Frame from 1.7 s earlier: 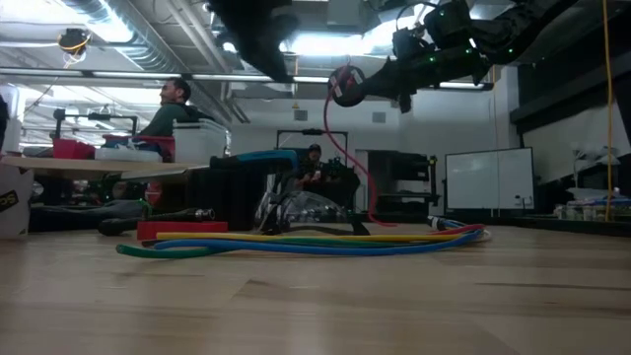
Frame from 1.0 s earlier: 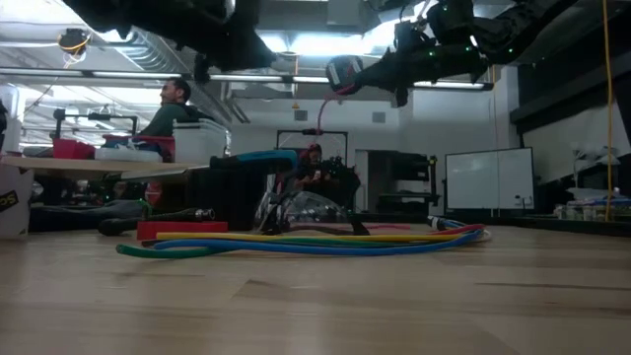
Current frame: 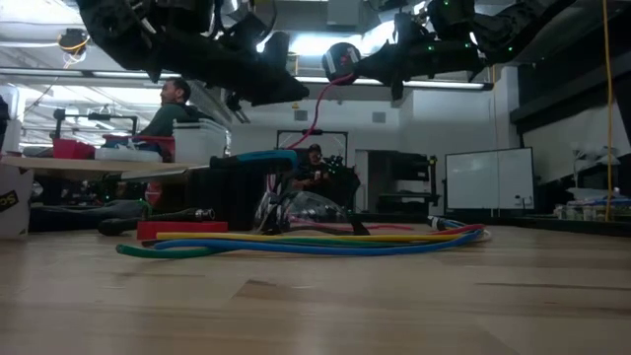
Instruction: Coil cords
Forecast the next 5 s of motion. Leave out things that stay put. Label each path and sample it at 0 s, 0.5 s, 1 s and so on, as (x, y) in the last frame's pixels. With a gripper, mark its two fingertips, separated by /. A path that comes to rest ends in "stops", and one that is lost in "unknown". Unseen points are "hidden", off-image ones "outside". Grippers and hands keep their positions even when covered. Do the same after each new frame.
black wire spool: (342, 64) (342, 58) (342, 48) (342, 41) (344, 31) (344, 30) (344, 35) (343, 41) (344, 60) (351, 98) (355, 117)
red cord: (301, 153) (300, 150) (299, 147) (299, 144) (300, 139) (300, 139) (299, 141) (298, 143) (298, 150) (303, 165) (309, 171)
robot's left gripper: (304, 98)/(309, 95) (312, 101)/(321, 97) (315, 110)/(322, 107) (314, 115)/(320, 112) (317, 116)/(322, 114) (317, 117)/(322, 114) (319, 116)/(319, 115) (309, 118)/(309, 118) (300, 124)/(300, 124) (295, 127)/(295, 127) (294, 127)/(294, 127)
robot's right gripper: (353, 68)/(353, 68) (353, 63)/(353, 63) (353, 57)/(353, 57) (353, 49)/(353, 49) (353, 39)/(353, 39) (354, 37)/(354, 37) (354, 37)/(354, 37) (354, 39)/(354, 40) (353, 60)/(353, 60) (360, 100)/(360, 100) (365, 114)/(365, 114)

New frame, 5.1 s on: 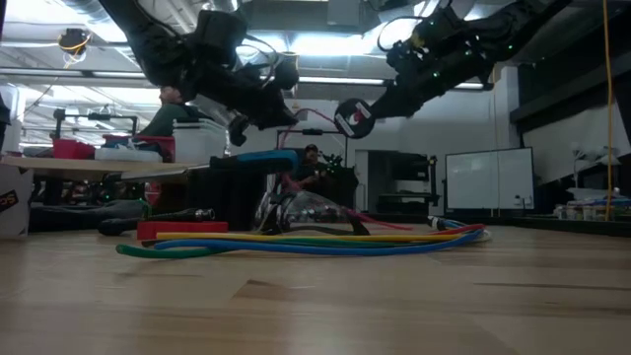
black wire spool: (355, 118) (359, 128) (353, 119) (351, 106) (350, 93) (352, 82) (353, 70) (355, 57) (358, 47) stops
red cord: (310, 171) (327, 161) (333, 161) (325, 165) (317, 169) (316, 165) (318, 162) (321, 157) (323, 152) stops
robot's left gripper: (298, 123)/(298, 123) (325, 86)/(325, 86) (356, 85)/(356, 85) (370, 98)/(370, 98) (340, 130)/(340, 130) (330, 133)/(330, 133) (326, 137)/(332, 136) (324, 140)/(329, 140) stops
robot's right gripper: (365, 115)/(365, 115) (372, 125)/(372, 125) (365, 116)/(365, 116) (360, 98)/(360, 98) (362, 91)/(362, 91) (366, 81)/(366, 81) (363, 71)/(363, 71) (369, 57)/(369, 57) (371, 49)/(371, 49) stops

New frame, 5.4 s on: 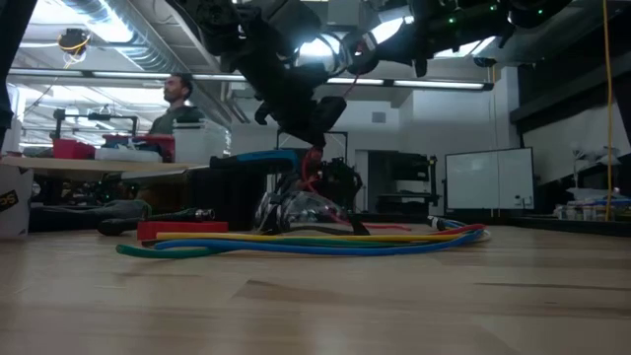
black wire spool: (359, 52) (364, 71) (365, 92) (362, 104) (358, 123) (356, 138) (361, 147) (363, 149) (360, 145) (357, 140) (352, 130)
red cord: (320, 156) (314, 163) (314, 169) (312, 172) (312, 176) (316, 179) (321, 178) (324, 173) (333, 166) (343, 159) (347, 155)
robot's left gripper: (321, 145)/(322, 145) (311, 152)/(311, 152) (305, 153)/(305, 153) (299, 143)/(299, 143) (300, 144)/(300, 144) (319, 144)/(319, 144) (319, 142)/(319, 142) (329, 127)/(329, 127) (340, 119)/(340, 119) (348, 109)/(348, 109) (352, 101)/(352, 101)
robot's right gripper: (371, 54)/(371, 55) (375, 71)/(376, 71) (376, 90)/(376, 90) (372, 107)/(372, 107) (371, 120)/(371, 120) (367, 136)/(367, 136) (374, 144)/(374, 144) (375, 145)/(375, 145) (375, 144)/(376, 144) (373, 142)/(373, 142) (362, 129)/(362, 129)

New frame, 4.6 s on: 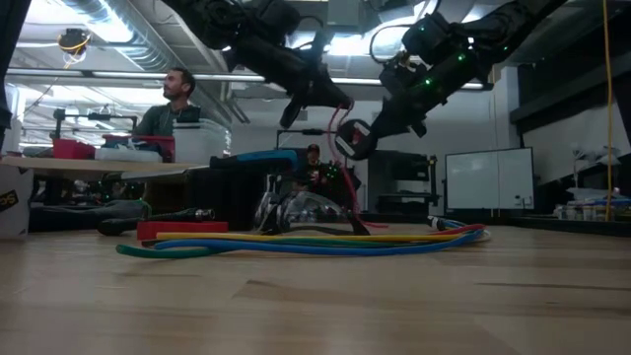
black wire spool: (356, 139) (351, 128) (344, 118) (338, 99) (338, 97) (342, 82) (345, 79) (349, 66) (354, 54) (354, 54) (352, 49)
red cord: (345, 158) (347, 154) (358, 152) (364, 148) (355, 156) (326, 160) (327, 160) (344, 152) (390, 136) (413, 138) (403, 137)
robot's left gripper: (350, 105)/(350, 105) (352, 101)/(352, 101) (359, 88)/(359, 88) (367, 83)/(367, 83) (361, 97)/(361, 97) (334, 118)/(334, 118) (330, 124)/(333, 123) (328, 127)/(332, 127) (327, 132)/(332, 132) (341, 122)/(345, 121) (354, 121)/(360, 118)
robot's right gripper: (369, 137)/(369, 137) (361, 127)/(361, 127) (358, 118)/(358, 118) (352, 101)/(352, 101) (352, 98)/(352, 98) (358, 82)/(358, 82) (361, 79)/(361, 79) (364, 67)/(364, 67) (366, 58)/(366, 58) stops

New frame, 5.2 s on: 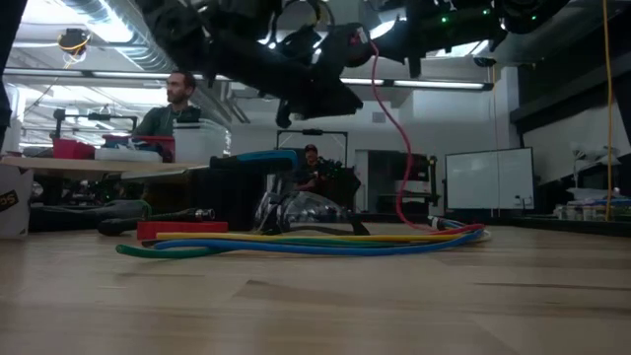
black wire spool: (352, 45) (352, 35) (353, 23) (353, 15) (353, 12) (353, 12) (353, 9) (352, 14) (352, 21) (357, 34) (373, 53)
red cord: (400, 135) (400, 127) (399, 118) (401, 113) (401, 112) (402, 111) (402, 109) (396, 115) (387, 123) (381, 134) (376, 149)
robot's left gripper: (356, 113)/(361, 109) (370, 111)/(375, 106) (382, 87)/(387, 83) (382, 96)/(387, 91) (387, 91)/(392, 86) (386, 88)/(390, 83) (391, 76)/(395, 72) (391, 84)/(394, 82) (387, 100)/(387, 100) (373, 132)/(373, 132) (366, 142)/(366, 142)
robot's right gripper: (365, 50)/(365, 50) (364, 42)/(364, 42) (362, 32)/(362, 32) (362, 25)/(362, 25) (362, 22)/(362, 23) (362, 22)/(362, 22) (362, 19)/(362, 19) (362, 18)/(362, 18) (362, 21)/(362, 21) (369, 37)/(369, 37) (386, 49)/(386, 49)

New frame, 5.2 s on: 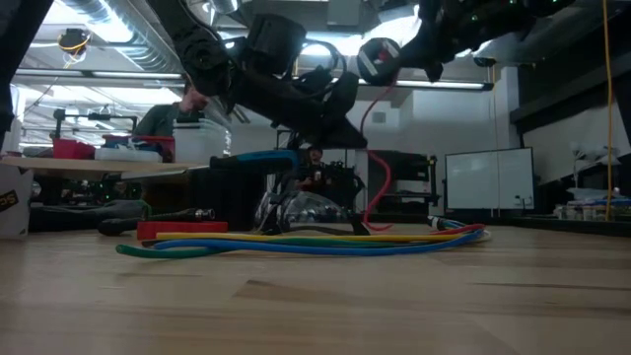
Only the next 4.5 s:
black wire spool: (380, 61) (397, 96) (406, 112) (405, 135) (395, 153) (364, 142) (352, 120) (357, 92) (362, 77) (367, 65)
red cord: (375, 155) (375, 162) (376, 163) (373, 166) (377, 171) (389, 157) (385, 151) (370, 150) (383, 121) (402, 84)
robot's left gripper: (364, 146)/(364, 146) (359, 152)/(359, 152) (360, 144)/(360, 144) (355, 143)/(355, 143) (368, 134)/(368, 134) (382, 110)/(382, 110) (386, 114)/(386, 114) (374, 122)/(374, 122) (373, 118)/(376, 117) (378, 113)/(388, 108)
robot's right gripper: (389, 63)/(389, 63) (406, 95)/(406, 95) (416, 110)/(416, 110) (414, 132)/(414, 132) (405, 148)/(405, 148) (377, 141)/(377, 141) (362, 118)/(362, 118) (372, 88)/(372, 88) (373, 82)/(373, 82) (378, 67)/(378, 67)

